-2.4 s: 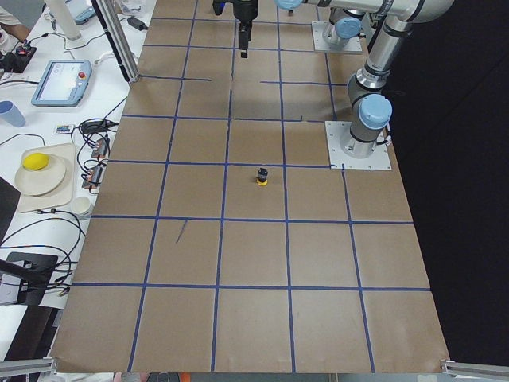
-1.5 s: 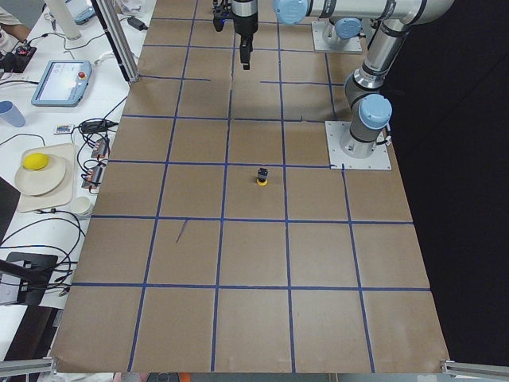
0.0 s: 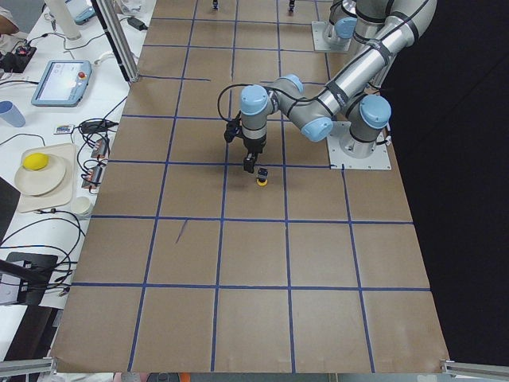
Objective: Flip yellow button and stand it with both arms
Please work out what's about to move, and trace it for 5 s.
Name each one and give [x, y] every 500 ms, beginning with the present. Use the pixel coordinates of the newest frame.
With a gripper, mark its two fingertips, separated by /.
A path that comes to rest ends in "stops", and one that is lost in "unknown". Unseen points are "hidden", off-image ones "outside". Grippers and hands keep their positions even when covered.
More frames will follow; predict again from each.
yellow button with black body: [262, 177] [262, 177] [262, 177] [262, 177] [257, 169] [253, 163] hidden hidden hidden hidden hidden
robot's left gripper: [253, 173]/[260, 154] [258, 183]/[266, 164] [259, 185]/[266, 168] [260, 184]/[265, 170] [261, 179]/[264, 172] [247, 154]/[250, 148] [232, 106]/[235, 99] [237, 55]/[238, 46] [238, 19]/[237, 9] outside outside

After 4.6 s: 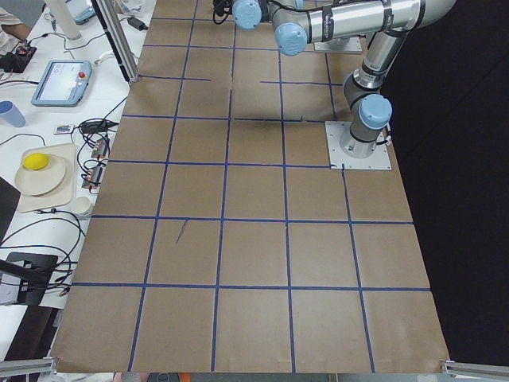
robot's left gripper: outside outside outside outside outside outside outside outside outside [241, 15]/outside [240, 41]/[238, 16]

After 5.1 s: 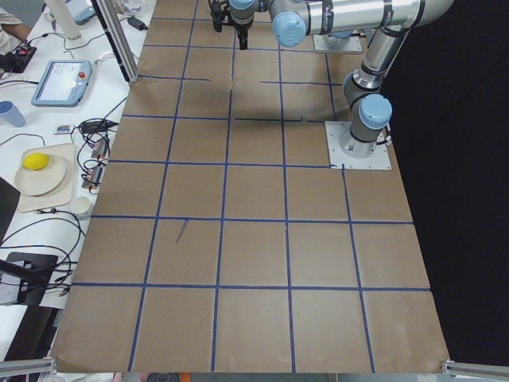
robot's left gripper: [241, 46]/[239, 22] [250, 64]/[248, 43] [243, 61]/[246, 47] [236, 60]/[241, 44] [237, 62]/[239, 46] stops
robot's right gripper: outside outside outside outside outside [249, 1]/outside [249, 3]/outside [249, 3]/outside [249, 3]/outside [250, 3]/outside outside

